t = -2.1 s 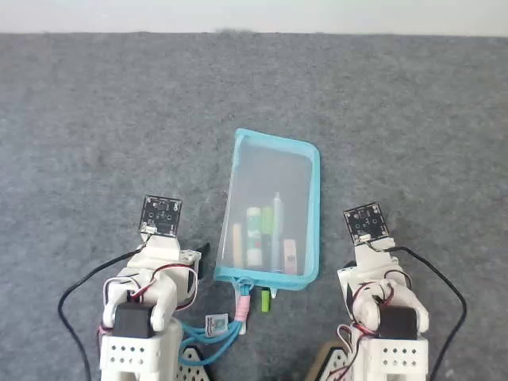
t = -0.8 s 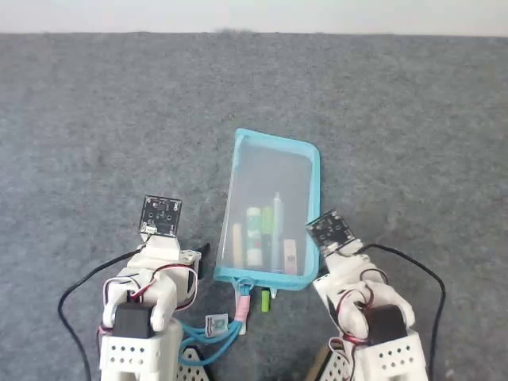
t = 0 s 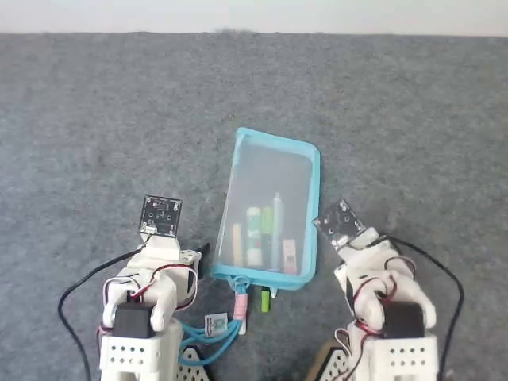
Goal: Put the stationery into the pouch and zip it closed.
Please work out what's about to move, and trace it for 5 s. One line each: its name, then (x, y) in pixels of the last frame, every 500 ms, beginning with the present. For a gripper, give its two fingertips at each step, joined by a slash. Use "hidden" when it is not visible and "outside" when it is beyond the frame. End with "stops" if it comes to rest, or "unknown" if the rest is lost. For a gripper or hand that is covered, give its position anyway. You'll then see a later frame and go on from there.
blue mesh zipper pouch: (269, 210) (269, 210) (275, 189) (285, 153) (288, 146) (288, 146) (288, 146) (285, 146) (280, 143) (280, 150) (279, 151)
left gripper: (176, 235)/(209, 244) (176, 235)/(209, 244) (176, 235)/(209, 244) (176, 235)/(209, 244) (176, 235)/(209, 244) (176, 235)/(209, 244) (176, 235)/(209, 244) (176, 235)/(209, 244) (176, 235)/(209, 244) (176, 235)/(209, 244) (171, 228)/(204, 234)
right gripper: (337, 252)/(343, 248) (268, 257)/(273, 252) (263, 244)/(268, 240) (279, 200)/(285, 196) (270, 200)/(282, 195) (250, 225)/(273, 219) (247, 232)/(267, 227) (253, 232)/(261, 228) (257, 216)/(264, 211) (264, 224)/(270, 218) (265, 220)/(272, 214)

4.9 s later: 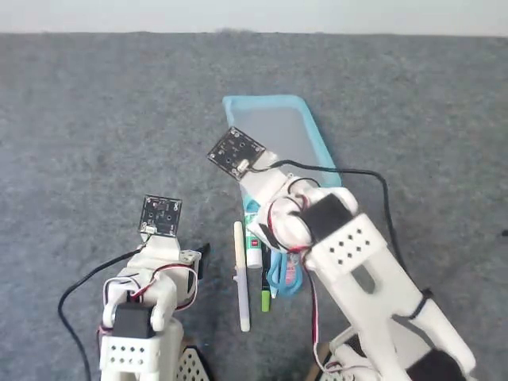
blue mesh zipper pouch: (279, 151) (277, 153) (277, 158) (276, 156) (278, 152) (273, 163) (273, 163) (268, 159) (268, 162) (266, 165) (264, 167)
left gripper: (176, 235)/(209, 244) (151, 200)/(183, 196) (175, 191)/(209, 200) (185, 196)/(221, 207) (198, 204)/(230, 220) (206, 203)/(238, 215) (211, 202)/(240, 215) (216, 200)/(225, 206) (214, 198)/(219, 199) (209, 196)/(214, 197) (206, 197)/(211, 199)
right gripper: (266, 219)/(272, 214) (263, 223)/(269, 217) (265, 230)/(271, 225) (265, 230)/(271, 225) (266, 216)/(272, 210) (257, 228)/(264, 222) (257, 228)/(264, 222) (256, 230)/(262, 225) (277, 225)/(283, 219) (296, 223)/(303, 218) (297, 233)/(303, 227)

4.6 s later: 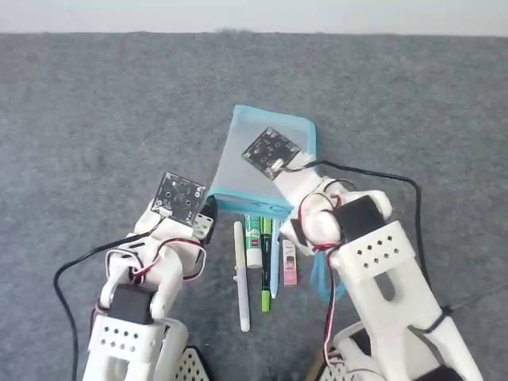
blue mesh zipper pouch: (266, 165) (264, 168) (262, 171) (263, 170) (265, 167) (265, 165) (264, 166) (264, 166) (265, 163) (260, 168) (253, 176)
left gripper: (208, 195)/(213, 197) (206, 197)/(211, 199) (204, 199)/(209, 201) (203, 199)/(209, 202) (203, 198)/(208, 200) (202, 197)/(208, 200) (202, 197)/(207, 199) (202, 197)/(207, 199) (198, 190)/(205, 192) (183, 193)/(190, 195) (165, 198)/(173, 200)
right gripper: (300, 223)/(306, 217) (296, 235)/(302, 230) (291, 248)/(298, 242) (287, 252)/(304, 231) (281, 251)/(318, 204) (261, 243)/(304, 187) (231, 231)/(273, 178) (240, 222)/(287, 176) (241, 222)/(289, 179) (245, 239)/(289, 200) (250, 260)/(290, 226)

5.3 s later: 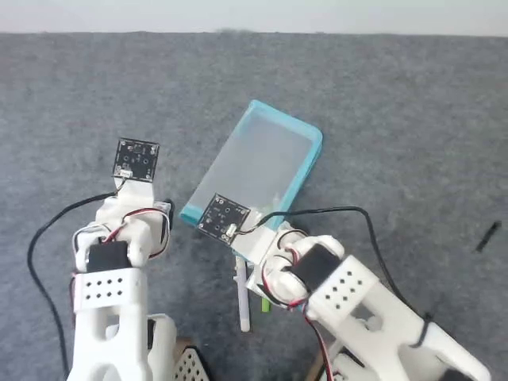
blue mesh zipper pouch: (253, 176) (253, 176) (255, 171) (267, 164) (271, 173) (273, 178) (270, 180) (267, 182) (244, 178) (206, 170) (169, 162)
left gripper: (161, 198)/(169, 200) (161, 198)/(169, 200) (161, 198)/(169, 200) (157, 194)/(190, 196) (168, 199)/(204, 209) (177, 203)/(213, 216) (184, 204)/(213, 214) (191, 205)/(213, 212) (177, 203)/(194, 207) (150, 200)/(163, 201) (123, 196)/(131, 195)
right gripper: (249, 267)/(288, 230) (248, 272)/(278, 253) (266, 256)/(274, 249) (283, 236)/(290, 230) (284, 232)/(291, 226) (283, 231)/(290, 225) (280, 235)/(287, 229) (277, 240)/(284, 233) (276, 240)/(287, 232) (275, 238)/(292, 227) (274, 236)/(297, 222)

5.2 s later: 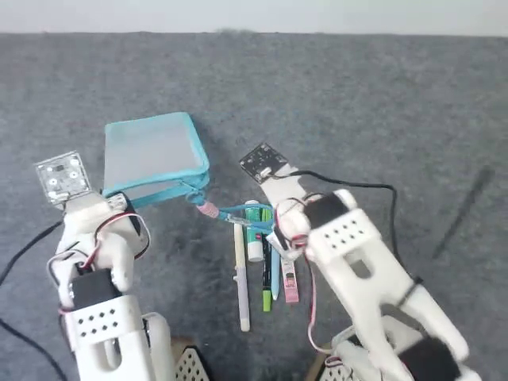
small pink box: (290, 279) (289, 280) (289, 284) (291, 294) (291, 296) (291, 296) (291, 296) (291, 296) (305, 289) (338, 250) (330, 240)
left gripper: (112, 194)/(118, 192) (110, 195)/(116, 193) (112, 194)/(119, 192) (119, 192)/(126, 190) (121, 191)/(127, 190) (121, 191)/(128, 190) (121, 191)/(128, 190) (120, 190)/(126, 187) (120, 190)/(126, 187) (122, 192)/(129, 191) (123, 193)/(129, 191)
right gripper: (274, 236)/(299, 220) (269, 248)/(296, 234) (275, 251)/(301, 237) (293, 241)/(316, 230) (289, 243)/(316, 231) (280, 254)/(311, 239) (271, 288)/(302, 272) (283, 289)/(302, 281) (294, 278)/(311, 272) (328, 235)/(343, 232) (323, 230)/(337, 225)

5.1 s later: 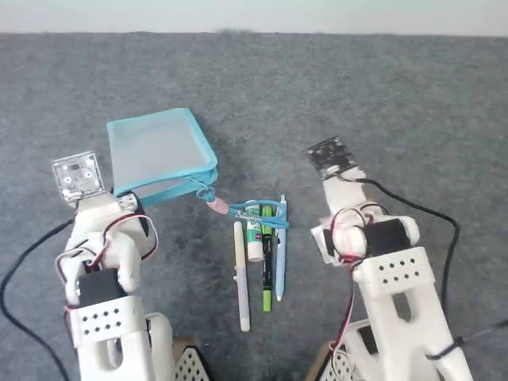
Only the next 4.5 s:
blue mesh zipper pouch: (160, 156) (160, 156) (160, 156) (160, 156) (160, 156) (160, 156) (160, 156) (160, 156) (163, 156) (171, 156)
left gripper: (123, 193)/(129, 191) (124, 195)/(131, 193) (125, 196)/(131, 194) (125, 196)/(132, 194) (125, 196)/(132, 194) (125, 196)/(132, 194) (125, 196)/(132, 194) (125, 196)/(132, 194) (129, 197)/(136, 195) (138, 196)/(145, 195)
right gripper: (320, 231)/(334, 226) (328, 234)/(348, 227) (337, 232)/(369, 225) (350, 225)/(394, 220) (357, 227)/(404, 227) stops

